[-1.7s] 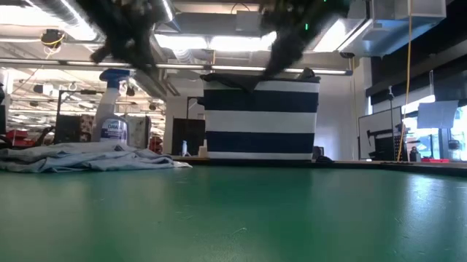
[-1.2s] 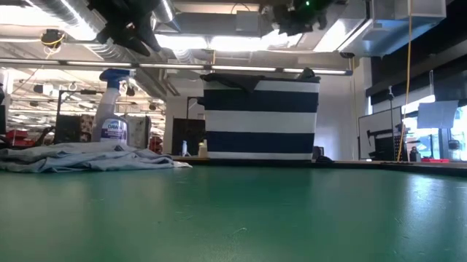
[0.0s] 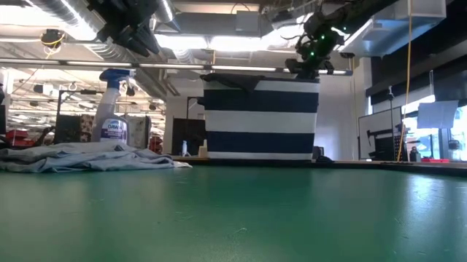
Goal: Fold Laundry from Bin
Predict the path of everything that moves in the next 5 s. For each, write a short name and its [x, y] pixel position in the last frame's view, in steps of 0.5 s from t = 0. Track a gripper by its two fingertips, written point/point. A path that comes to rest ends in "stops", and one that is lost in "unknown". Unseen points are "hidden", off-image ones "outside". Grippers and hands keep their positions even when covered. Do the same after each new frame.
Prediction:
dark green button shirt: [285, 91] [285, 80] [282, 69] [283, 60] [284, 52] [283, 44] [277, 37] [276, 33] [273, 33] [253, 38] [204, 81]
robot's left gripper: [150, 56]/[158, 53] [150, 55]/[158, 53] [150, 55]/[158, 53] [150, 55]/[158, 53] [150, 55]/[158, 53] [153, 54]/[161, 51] [164, 48]/[169, 40] [173, 23]/[177, 10] [174, 27]/[180, 9] [166, 29]/[173, 10] [127, 25]/[122, 1]
robot's right gripper: [298, 84]/[299, 84] [291, 55]/[292, 55] [286, 29]/[286, 29] outside outside outside outside outside outside outside outside

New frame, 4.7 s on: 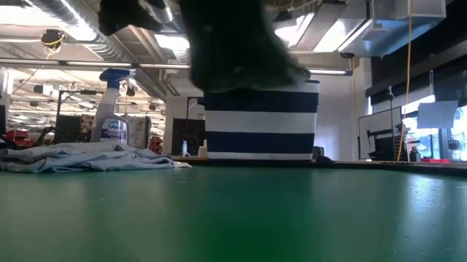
dark green button shirt: [241, 40] [179, 108] [154, 142] [153, 151] [153, 151] [160, 148] [191, 132] [230, 113] [246, 105] stops
robot's left gripper: [159, 28]/[161, 7] [117, 28]/[111, 5] [119, 23]/outside [173, 88]/[189, 69] [221, 103]/[229, 98] [228, 142]/[229, 143] [249, 23]/[249, 22] outside outside outside outside
robot's right gripper: outside outside [274, 74]/[279, 78] [341, 155]/[333, 146] [322, 141]/[319, 137] [313, 136]/[313, 130] [302, 52]/[306, 60] [296, 33]/[302, 44] [284, 7]/[291, 12] [274, 40]/[281, 47] [273, 33]/[281, 44]

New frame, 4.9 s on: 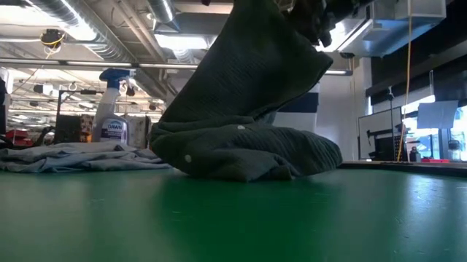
dark green button shirt: [245, 104] [247, 104] [246, 104] [245, 104] [262, 99] [326, 104] [305, 104] [247, 96] [250, 104] [253, 137] [263, 155]
robot's left gripper: outside outside outside outside outside [245, 9]/[247, 1] [239, 32]/[239, 20] [210, 4]/outside [270, 31]/[267, 19] outside outside
robot's right gripper: [273, 35]/[280, 46] [274, 39]/[279, 45] [288, 29]/[291, 44] [293, 16]/[296, 34] [279, 24]/[279, 26] outside outside outside outside outside outside

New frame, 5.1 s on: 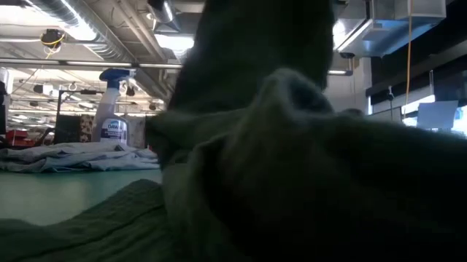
dark green button shirt: [266, 156] [266, 150] [263, 143] [262, 140] [261, 140] [261, 140] [253, 131] [235, 106] [210, 85] [184, 89] [175, 90]
robot's left gripper: outside outside [226, 38]/[224, 31] [228, 31]/[216, 26] [200, 28]/[187, 18] outside [231, 10]/[230, 10] outside outside outside outside
robot's right gripper: outside [289, 20]/[289, 20] outside outside outside outside outside outside outside outside/[246, 4] outside/[218, 15]

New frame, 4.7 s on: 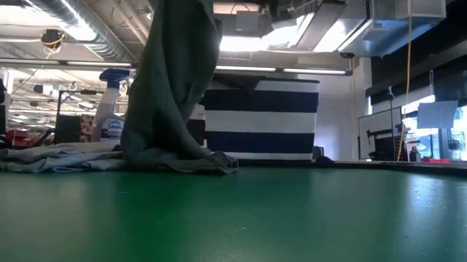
dark green button shirt: [174, 91] [176, 89] [199, 88] [246, 85] [275, 81] [346, 99] [430, 143] [384, 154] [338, 165] [328, 167] [325, 160]
robot's left gripper: outside outside outside outside outside outside outside [240, 46]/[242, 44] [176, 87]/[177, 83] [198, 160]/[202, 159] [224, 105]/[226, 96]
robot's right gripper: outside [206, 13]/[216, 28] outside outside outside outside outside [339, 103]/[339, 103] [342, 110]/[342, 110] [335, 108]/[335, 108] [334, 108]/[334, 108]

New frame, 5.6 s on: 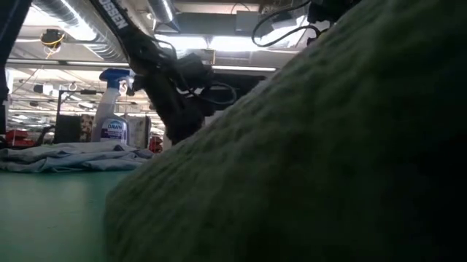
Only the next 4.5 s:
robot's left gripper: [205, 164]/[207, 163] [272, 131]/[273, 126] [235, 117]/[239, 112] [192, 158]/[195, 156] [189, 162]/[193, 160] [204, 140]/[209, 136] [211, 125]/[216, 121] [215, 160]/[218, 154] [243, 135]/[245, 133] [231, 132]/[233, 130]
robot's right gripper: [327, 108]/[327, 108] [314, 112]/[314, 112] [379, 160]/[379, 159] [270, 84]/[278, 88] [267, 144]/[273, 149] [284, 129]/[284, 129] [307, 94]/[307, 94] [307, 94]/[307, 94] [311, 96]/[310, 96] [314, 98]/[313, 98]

